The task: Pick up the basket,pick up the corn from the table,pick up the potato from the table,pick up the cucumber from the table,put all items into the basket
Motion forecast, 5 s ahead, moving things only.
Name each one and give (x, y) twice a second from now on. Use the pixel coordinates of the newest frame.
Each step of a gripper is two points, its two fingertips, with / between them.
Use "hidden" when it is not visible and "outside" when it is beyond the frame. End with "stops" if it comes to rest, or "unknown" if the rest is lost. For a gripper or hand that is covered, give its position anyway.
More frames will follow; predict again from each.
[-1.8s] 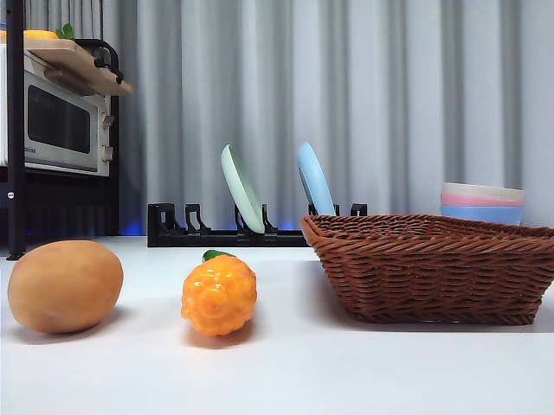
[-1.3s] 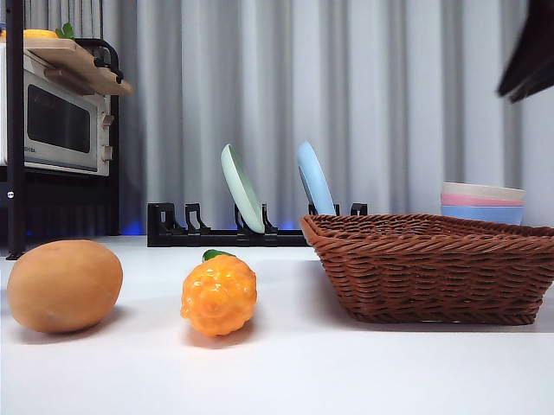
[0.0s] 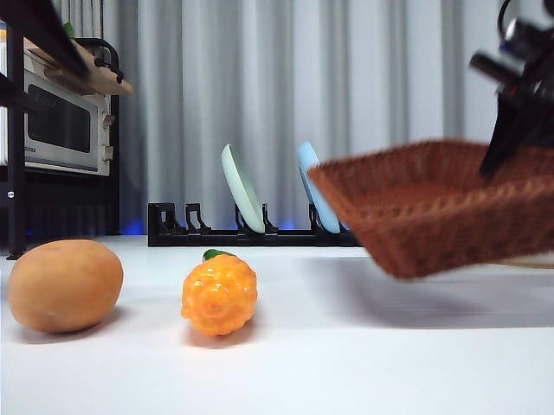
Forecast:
brown wicker basket: (450, 207) (451, 116) (453, 118) (432, 127) (357, 134) (343, 125) (351, 125) (368, 127) (377, 129) (360, 127) (325, 129)
green cucumber: (224, 263) (224, 263) (223, 246) (223, 132) (268, 47) (307, 112) hidden (324, 123) (332, 124) (317, 122) (287, 121)
tan potato: (65, 286) (65, 286) (65, 286) (65, 286) (65, 286) (65, 286) (65, 286) (65, 286) (61, 280) (56, 272) hidden
left gripper: (42, 110)/(87, 74) (177, 191)/(224, 179) (189, 252)/(232, 246) (183, 183)/(213, 186) outside (238, 70)/(286, 64) (107, 34)/(188, 25) (13, 143)/(113, 128) (25, 256)/(129, 244) (17, 275)/(116, 276) outside
right gripper: (483, 175)/(495, 179) (494, 82)/(506, 86) (495, 84)/(507, 88) (469, 94)/(481, 98) (390, 107)/(402, 110) (381, 100)/(393, 103) (388, 101)/(399, 104) (403, 104)/(414, 107) (411, 105)/(422, 108) (395, 102)/(406, 105) (362, 98)/(374, 101)

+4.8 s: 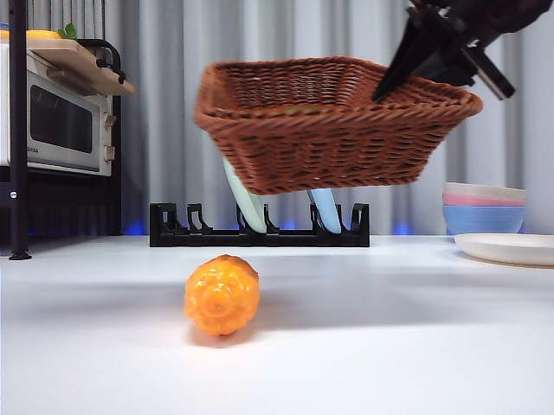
brown wicker basket: (338, 125) (309, 134) (324, 130) (379, 130) (418, 129) (420, 130) (409, 132) (347, 130) (316, 133) (318, 138) (298, 264)
green cucumber: (296, 118) (275, 124) hidden (343, 128) (381, 129) (383, 130) (371, 130) (310, 123) hidden hidden hidden
tan potato: hidden (219, 86) (249, 98) (311, 108) (353, 109) (354, 111) (341, 111) (275, 101) (239, 101) (240, 104) (243, 232)
orange-yellow corn cob: (219, 296) (219, 296) (219, 296) (219, 296) (219, 296) (219, 296) (204, 258) (260, 79) (292, 47) (340, 99) (341, 249)
left gripper: outside (191, 82)/(261, 79) (193, 38)/(271, 10) outside (189, 240)/(292, 221) (177, 298)/(277, 288) (186, 290)/(257, 294) outside (279, 52)/(329, 37) (252, 15)/(333, 2) outside
right gripper: (374, 99)/(385, 102) (349, 97)/(361, 100) (364, 99)/(376, 102) (417, 104)/(428, 107) (455, 105)/(466, 108) (456, 106)/(467, 110) (445, 108)/(456, 111) (386, 101)/(397, 105) (357, 101)/(369, 104) (364, 102)/(376, 105) (358, 234)/(371, 237)

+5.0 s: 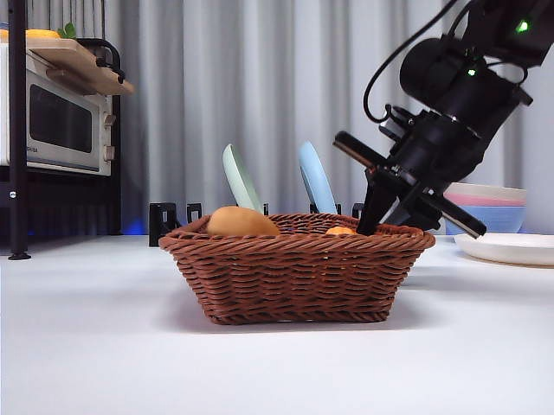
right gripper: (357, 239)/(370, 243) (377, 145)/(430, 171) (422, 6)/(462, 7) (534, 42)/(544, 51) (536, 43)/(545, 52) (536, 43)/(545, 52) (536, 43)/(545, 52) (536, 43)/(545, 52) (536, 43)/(545, 52) (536, 43)/(545, 52) outside

